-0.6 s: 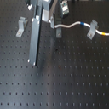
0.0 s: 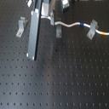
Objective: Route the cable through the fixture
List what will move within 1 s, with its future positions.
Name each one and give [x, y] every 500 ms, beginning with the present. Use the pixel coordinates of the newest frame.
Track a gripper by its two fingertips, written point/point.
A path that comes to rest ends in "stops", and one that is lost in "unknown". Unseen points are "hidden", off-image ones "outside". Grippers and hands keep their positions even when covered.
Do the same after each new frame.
white cable with colored bands: [68, 26] [66, 22] [66, 21]
robot gripper: [52, 25]/[54, 22] [52, 19]/[53, 17] [53, 20]/[54, 17]

